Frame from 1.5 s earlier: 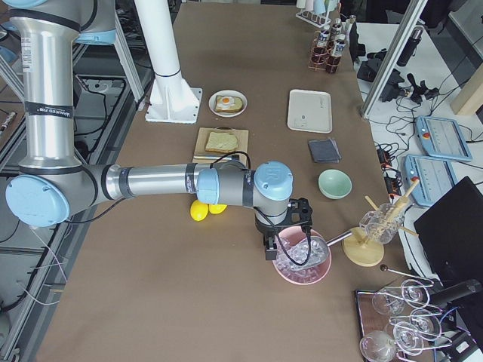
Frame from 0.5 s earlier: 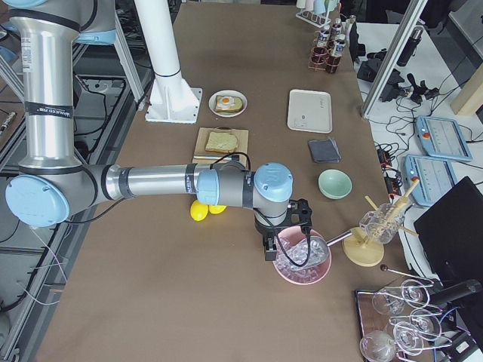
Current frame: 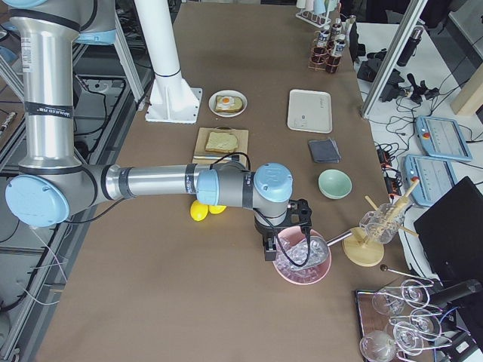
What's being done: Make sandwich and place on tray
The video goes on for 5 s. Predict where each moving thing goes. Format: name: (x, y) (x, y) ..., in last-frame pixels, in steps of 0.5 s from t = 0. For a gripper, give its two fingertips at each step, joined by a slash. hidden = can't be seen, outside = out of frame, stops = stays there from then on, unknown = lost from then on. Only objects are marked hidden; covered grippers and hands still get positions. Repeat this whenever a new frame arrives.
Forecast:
robot's left gripper: outside outside outside outside outside outside outside outside outside outside outside/(281, 6)
robot's right gripper: (266, 228)/(268, 255) (265, 228)/(268, 256) (265, 228)/(268, 256) (265, 228)/(268, 256) (265, 228)/(268, 255) (265, 226)/(268, 254) (265, 228)/(268, 256) (265, 229)/(268, 256) (266, 227)/(269, 255) (274, 217)/(279, 244) (287, 182)/(292, 205)

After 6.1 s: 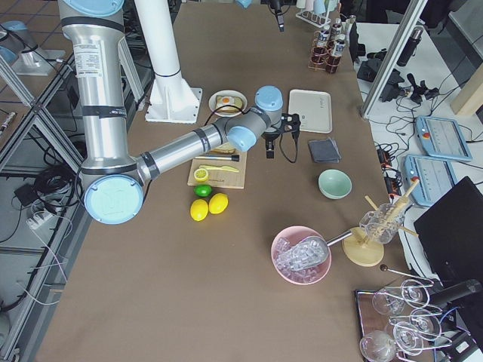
plain bread slice: (222, 142) (222, 142) (222, 142) (222, 142) (222, 142) (222, 142) (222, 142) (223, 138) (228, 125) (232, 112) (233, 102)
robot's left gripper: (280, 27)/(282, 32) (278, 34)/(279, 39) stops
robot's right gripper: (269, 135)/(269, 155) (251, 126)/(249, 144) (235, 131)/(234, 147) (228, 138)/(227, 150) (225, 140)/(225, 151) (224, 140)/(223, 152) (223, 142)/(223, 153) (223, 148)/(223, 149) (226, 140)/(225, 141) (231, 118)/(231, 119) (235, 97)/(235, 98)

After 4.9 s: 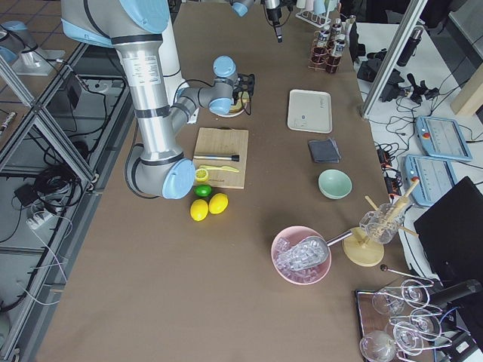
robot's left gripper: (278, 36)/(280, 42) (278, 36)/(280, 42) (278, 36)/(280, 42) (278, 37)/(280, 42) (279, 37)/(281, 43) (274, 49)/(277, 54) (256, 67)/(259, 72) (239, 80)/(241, 85) (232, 87)/(232, 90) (229, 90)/(230, 93) (230, 93)/(230, 94)
robot's right gripper: (237, 100)/(237, 101) (229, 97)/(229, 98) (227, 101)/(227, 102) (228, 102)/(228, 104) (231, 94)/(230, 108) (242, 95)/(240, 112) (253, 109)/(250, 126) (257, 120)/(255, 137) (258, 124)/(256, 141) stops

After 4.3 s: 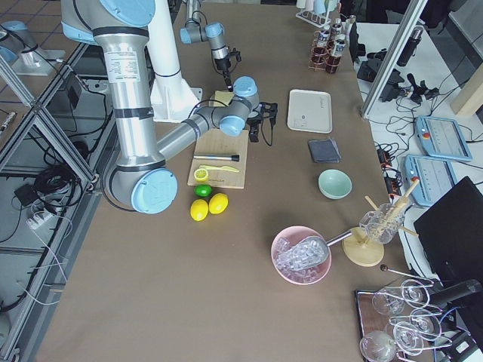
plain bread slice: (228, 100) (232, 96) (237, 93) (256, 93) (286, 96) (298, 99) (305, 102) (311, 106) stops
round white plate: (228, 103) (232, 100) (236, 97) (255, 96) (286, 98) (298, 101) (305, 105) (311, 108) stops
bread slice with fried egg: (229, 104) (233, 101) (237, 97) (256, 97) (286, 100) (299, 103) (305, 106) (312, 109) stops
robot's left gripper: (230, 88)/(231, 92) (229, 92)/(229, 95) (232, 90)/(232, 91) (248, 83)/(248, 83) (273, 89)/(273, 89) (295, 96)/(295, 96) (299, 98)/(299, 98) (300, 97)/(300, 98) (296, 89)/(301, 91) (285, 69)/(292, 71) (281, 38)/(283, 44)
robot's right gripper: (259, 125)/(256, 141) (259, 125)/(257, 142) (259, 125)/(257, 142) (259, 124)/(257, 141) (260, 123)/(258, 140) (261, 123)/(259, 140) (261, 123)/(259, 141) (261, 124)/(259, 141) (261, 122)/(259, 140) (264, 125)/(262, 142) (273, 150)/(274, 167)

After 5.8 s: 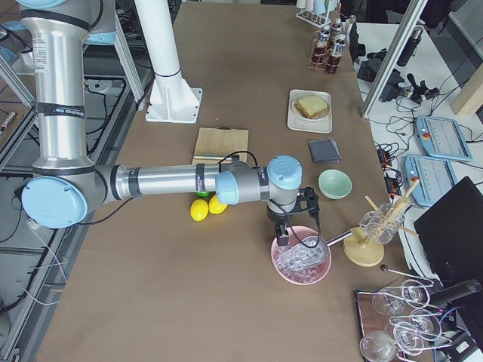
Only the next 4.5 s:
robot's right gripper: (275, 215)/(280, 240) (272, 234)/(275, 261) stops

